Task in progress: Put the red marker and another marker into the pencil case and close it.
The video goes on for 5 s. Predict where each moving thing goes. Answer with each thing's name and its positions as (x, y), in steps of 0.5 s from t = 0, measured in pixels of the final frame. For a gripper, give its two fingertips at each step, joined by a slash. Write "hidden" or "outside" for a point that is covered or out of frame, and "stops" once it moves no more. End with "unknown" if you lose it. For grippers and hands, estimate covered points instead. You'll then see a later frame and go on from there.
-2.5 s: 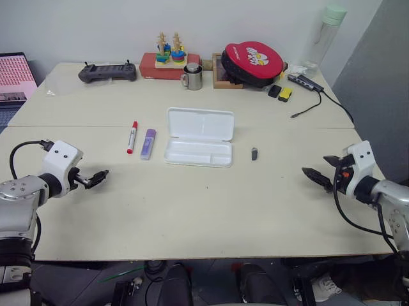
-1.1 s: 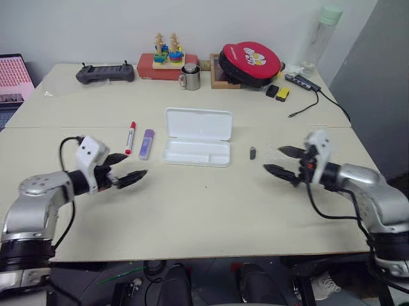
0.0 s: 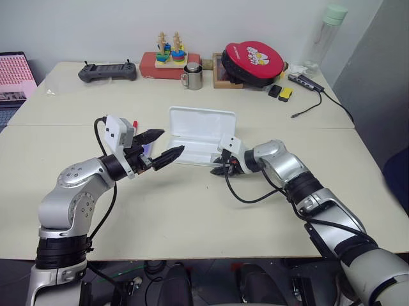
white pencil case: (201, 137) (200, 143) (197, 154) stops
red marker: (132, 137) (132, 137) (132, 137) (128, 137) (122, 136) (121, 136) (136, 140) (175, 149) (204, 159) (199, 170) (199, 170)
left gripper: (185, 147)/(165, 131) (177, 152)/(157, 136) (151, 154)/(128, 143) (138, 146)/(112, 141) (138, 146)/(109, 144) (128, 146)/(114, 145) (135, 149)/(131, 147) (168, 154)/(166, 150) (192, 161)/(192, 154) (183, 151)/(180, 137) (155, 87)/(130, 82)
right gripper: (210, 172)/(213, 162) (211, 176)/(212, 170) (209, 188)/(210, 180) (199, 174)/(204, 157) (189, 154)/(200, 130) (189, 142)/(202, 117) (198, 140)/(212, 114) (218, 147)/(232, 120) (233, 164)/(246, 136) (231, 161)/(245, 133) (221, 148)/(236, 119)

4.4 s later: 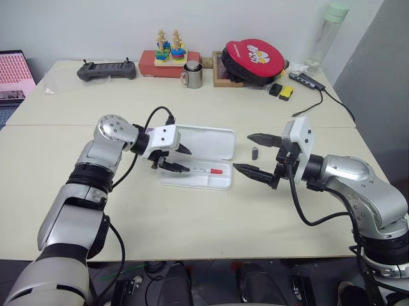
purple highlighter: (148, 144) (148, 144) (148, 144) (148, 142) (149, 117) (175, 128) (185, 167) (182, 177) stops
left gripper: (190, 170)/(192, 154) (154, 72)/(130, 66) (157, 147)/(129, 146) (154, 147)/(137, 146) (154, 125)/(144, 125) (174, 138)/(167, 131) (180, 174)/(178, 162) (176, 183)/(176, 170) (200, 166)/(195, 144) (220, 159)/(211, 135) (226, 158)/(216, 134)
right gripper: (233, 164)/(247, 136) (224, 148)/(240, 120) (210, 146)/(224, 116) (210, 146)/(223, 116) (213, 142)/(227, 113) (223, 142)/(237, 112) (226, 149)/(240, 119) (223, 157)/(236, 128) (235, 153)/(253, 136) (242, 156)/(262, 149) (250, 154)/(260, 152)

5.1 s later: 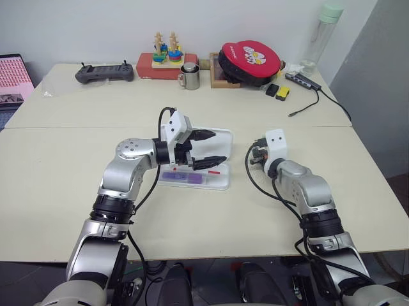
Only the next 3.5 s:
white pencil case: (197, 157) (197, 157) (197, 157) (197, 157) (197, 157) (194, 158) (193, 164) (194, 171)
small dark gray eraser: (255, 153) (240, 137) (216, 176) (215, 179) (215, 180) (215, 180) hidden hidden
left gripper: (227, 157)/(217, 134) (206, 172)/(199, 147) (183, 184)/(177, 158) (185, 174)/(176, 150) (170, 146)/(153, 126) (163, 148)/(145, 130) (164, 153)/(146, 136) (168, 157)/(149, 143)
right gripper: (252, 153)/(259, 152) (237, 139)/(241, 135) (213, 178)/(217, 170) (210, 179)/(220, 158) (214, 126)/(219, 118) (208, 124)/(211, 120) (208, 140)/(211, 136) (213, 159)/(215, 155)

